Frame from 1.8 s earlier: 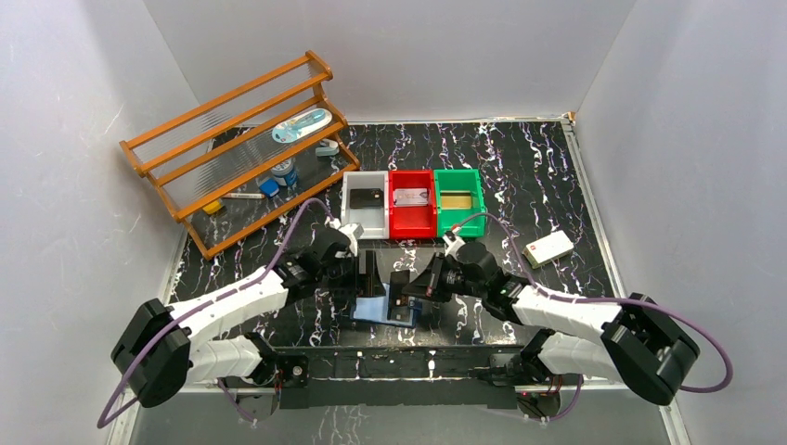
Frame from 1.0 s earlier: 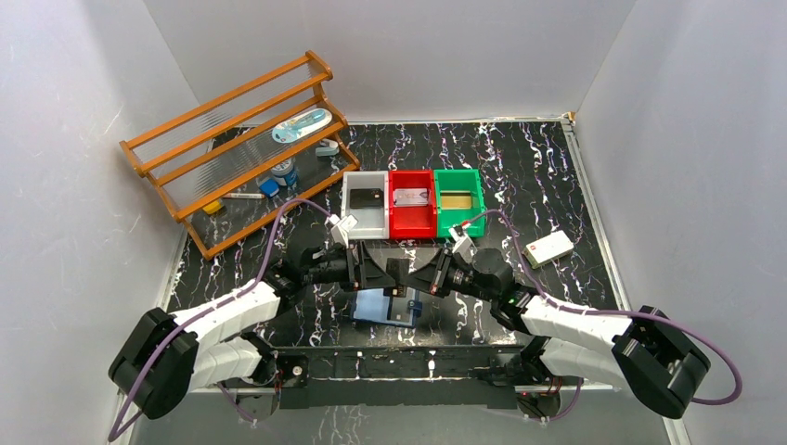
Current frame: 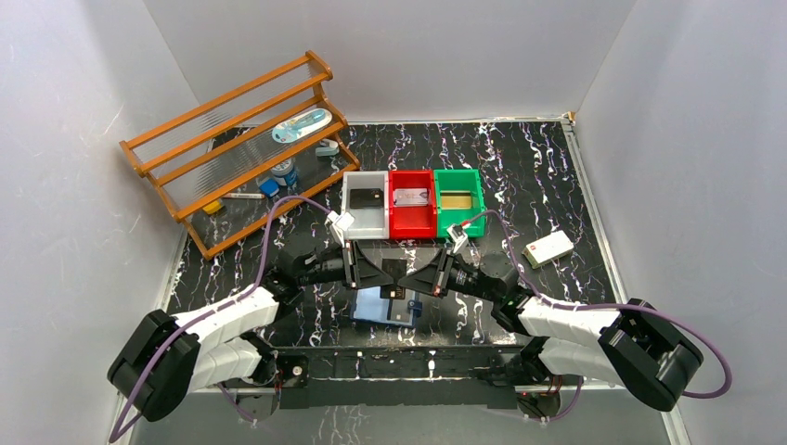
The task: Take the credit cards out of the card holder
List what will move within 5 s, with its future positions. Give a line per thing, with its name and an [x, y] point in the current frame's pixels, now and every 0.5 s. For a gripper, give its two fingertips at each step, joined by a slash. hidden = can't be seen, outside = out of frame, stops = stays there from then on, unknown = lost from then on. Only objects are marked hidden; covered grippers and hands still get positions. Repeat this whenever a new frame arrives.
black credit card: [393, 279] [393, 279] [382, 265] [366, 229] hidden hidden hidden hidden hidden hidden [363, 197]
robot's left gripper: [391, 280]/[393, 280] [392, 278]/[392, 278] [379, 265]/[380, 265] [361, 226]/[362, 227] [362, 202]/[363, 204] [359, 194]/[359, 195] [360, 191]/[360, 192] [359, 192]/[360, 197] [358, 191]/[362, 202] [351, 176]/[362, 198] [335, 182]/[364, 204]
robot's right gripper: [398, 281]/[398, 281] [399, 280]/[399, 281] [405, 277]/[414, 284] [410, 280]/[425, 284] [411, 278]/[429, 280] [422, 268]/[443, 270] [435, 261]/[455, 266] [434, 263]/[454, 268] [433, 266]/[454, 272] [430, 267]/[450, 274] [422, 274]/[443, 285]

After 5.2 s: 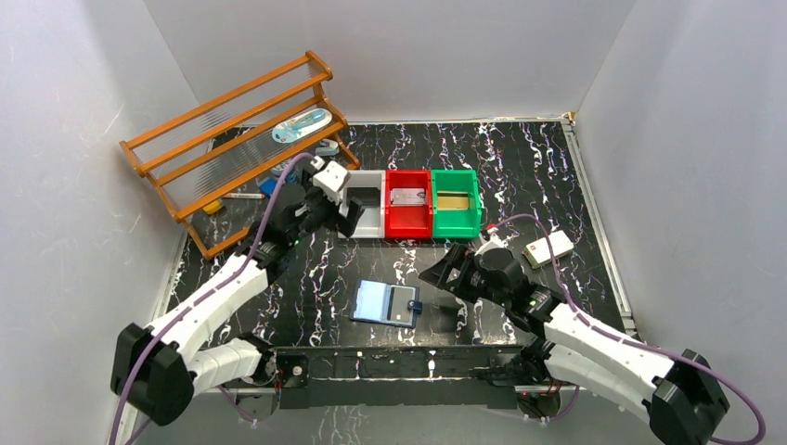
robot's left gripper: [334, 186]/[364, 207] [323, 233]/[356, 241] [324, 244]/[355, 244] [319, 244]/[351, 244] [324, 247]/[354, 247] [357, 266]/[375, 268] [383, 283]/[394, 285] [385, 294]/[395, 294] [383, 300]/[391, 299] stops
robot's right gripper: [421, 274]/[443, 285] [428, 271]/[445, 287] [385, 269]/[409, 276] [379, 296]/[403, 299] [385, 299]/[410, 303] [394, 301]/[414, 304] [398, 299]/[416, 303] [406, 300]/[419, 303] [400, 296]/[413, 299] [403, 304]/[418, 307] [411, 303]/[425, 306]

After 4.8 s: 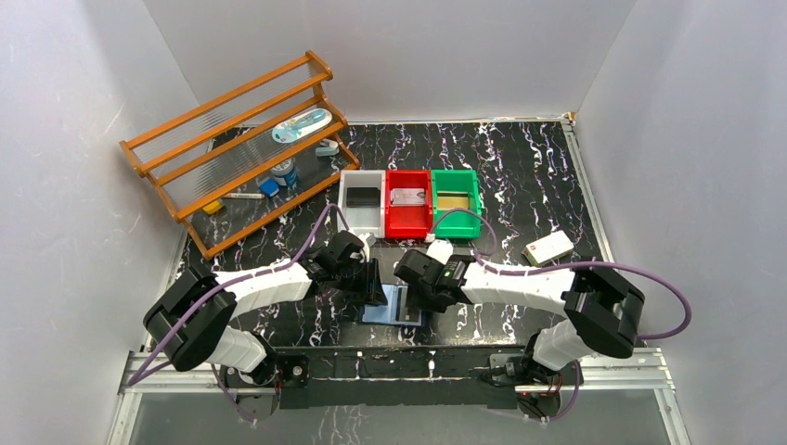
robot's left gripper: [378, 302]/[386, 302] [377, 302]/[386, 302] [377, 302]/[385, 302] [377, 298]/[391, 298] [389, 301]/[398, 301] [392, 306]/[398, 305] [393, 306]/[396, 305] [393, 307]/[394, 306] [389, 305]/[390, 305] stops

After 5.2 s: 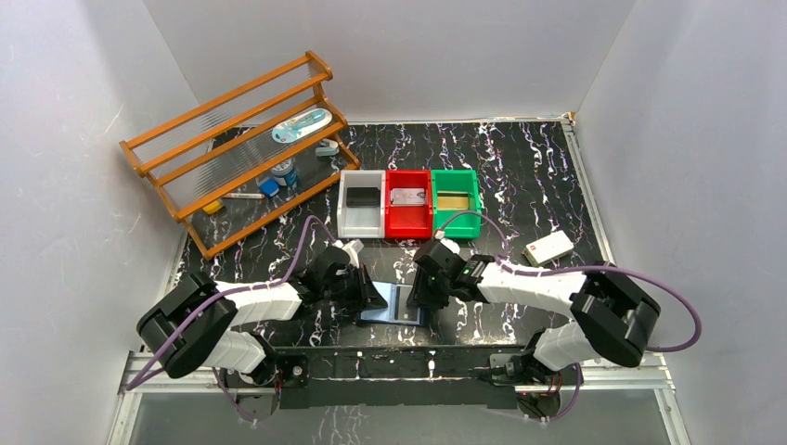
black credit card: [407, 304] [405, 304] [402, 303] [400, 303] [397, 302] [397, 302] [395, 301] [394, 301] [392, 301] [388, 298] [381, 291]
robot's left gripper: [386, 304]/[388, 303] [389, 305]/[392, 304] [394, 306]/[396, 305] [390, 306]/[392, 305] [389, 305]/[390, 305] [389, 306]/[390, 305] [392, 304]/[396, 303] [389, 304]/[391, 303] [389, 303]/[390, 303] [383, 299]/[385, 299] [374, 291]/[376, 291]

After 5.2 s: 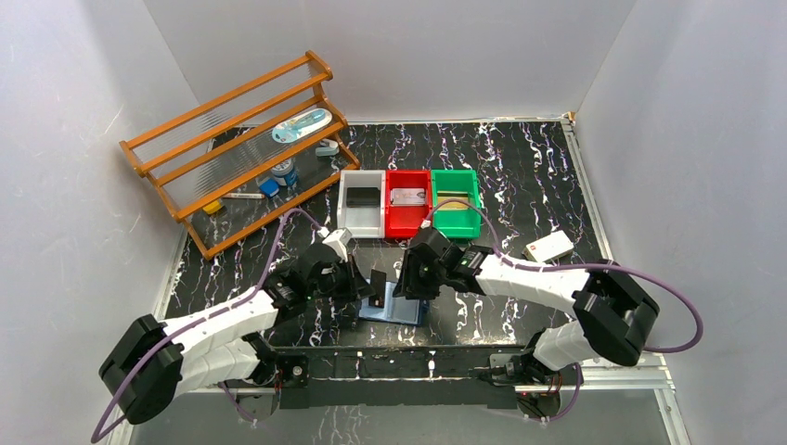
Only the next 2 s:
black credit card: [378, 289] [360, 276] hidden hidden hidden
robot's left gripper: [373, 290]/[375, 290] [355, 278]/[357, 278] [350, 259]/[352, 261] [353, 228]/[354, 229] [355, 200]/[356, 202]
robot's right gripper: [394, 294]/[406, 296] [388, 304]/[400, 306] [391, 294]/[403, 296] [406, 292]/[418, 295] [416, 287]/[429, 290]

